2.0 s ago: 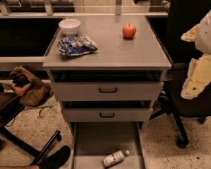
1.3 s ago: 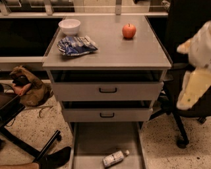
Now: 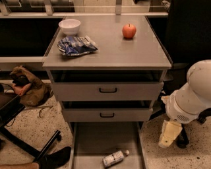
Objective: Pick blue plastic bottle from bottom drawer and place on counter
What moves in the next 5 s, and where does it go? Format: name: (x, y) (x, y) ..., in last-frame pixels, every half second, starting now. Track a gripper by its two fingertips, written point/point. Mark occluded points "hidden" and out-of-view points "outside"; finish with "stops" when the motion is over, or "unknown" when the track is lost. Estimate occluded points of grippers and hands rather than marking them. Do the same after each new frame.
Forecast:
robot gripper: (162, 146)/(162, 98) (154, 150)/(156, 107) (146, 153)/(151, 115) (139, 157)/(147, 121) (134, 161)/(143, 126) (126, 167)/(135, 133) (120, 167)/(130, 133) (119, 168)/(126, 138) (118, 168)/(121, 145) (117, 168)/(120, 145) (112, 168)/(116, 144)

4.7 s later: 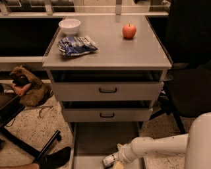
plastic bottle with blue and white label: (115, 158) (115, 158) (115, 158) (115, 158) (115, 158) (115, 158) (115, 160) (115, 163) (117, 164) (118, 163) (117, 160)
robot gripper: (115, 168)/(118, 145) (111, 168)/(115, 144) (110, 168)/(114, 145) (111, 168)/(116, 146) (109, 168)/(114, 147) (109, 168)/(113, 148) (107, 168)/(111, 151) (105, 168)/(108, 155) (105, 168)/(107, 158) (103, 163)/(104, 157) (98, 152)/(98, 150)

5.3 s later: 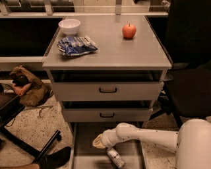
robot gripper: (93, 145)/(93, 143) (93, 145)/(93, 143) (93, 145)/(93, 143) (94, 151)/(95, 137) (94, 156)/(96, 132) (97, 160)/(100, 130) (101, 162)/(107, 132) (105, 165)/(114, 135) (108, 168)/(118, 140) (109, 168)/(119, 142) (110, 168)/(120, 144)

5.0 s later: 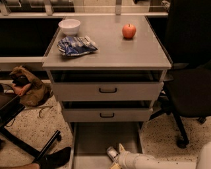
plastic bottle with blue and white label: (117, 159) (117, 159) (117, 159) (116, 159) (115, 158) (115, 158) (113, 162) (112, 158) (109, 152) (106, 140) (105, 131)
robot gripper: (110, 168)/(120, 144) (111, 168)/(120, 146) (111, 168)/(120, 148) (111, 168)/(119, 149) (110, 168)/(119, 149) (107, 166)/(116, 150) (106, 164)/(112, 154) (105, 161)/(111, 151) (102, 154)/(107, 143) (100, 142)/(105, 132) (99, 133)/(103, 123)

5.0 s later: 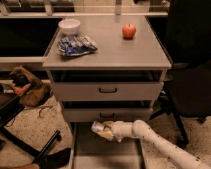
plastic bottle with blue and white label: (105, 131) (104, 130) (103, 128) (103, 120) (102, 111) (102, 105) (102, 104) (103, 95) (103, 86) (107, 67) (111, 49)
robot gripper: (99, 133)/(103, 123) (98, 133)/(102, 122) (97, 130)/(101, 119) (95, 122)/(100, 111) (94, 114)/(98, 102) (94, 109)/(98, 96) (94, 107)/(98, 94) (93, 99)/(97, 84) (93, 90)/(97, 75) (95, 73)/(101, 56) (101, 56)/(108, 37)

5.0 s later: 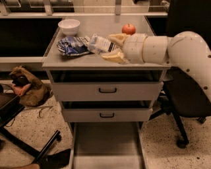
plastic bottle with blue and white label: (111, 49) (117, 41) (121, 38) (121, 39) (121, 43) (120, 47) (118, 49) (118, 49) (119, 50) stops
robot gripper: (101, 56)/(108, 37) (106, 48)/(114, 30) (110, 45)/(118, 27) (111, 45)/(118, 28) (111, 48)/(118, 32) (109, 51)/(116, 36) (108, 52)/(114, 38) (108, 52)/(114, 38) (107, 54)/(115, 38) (107, 58)/(118, 35) (107, 62)/(123, 29)

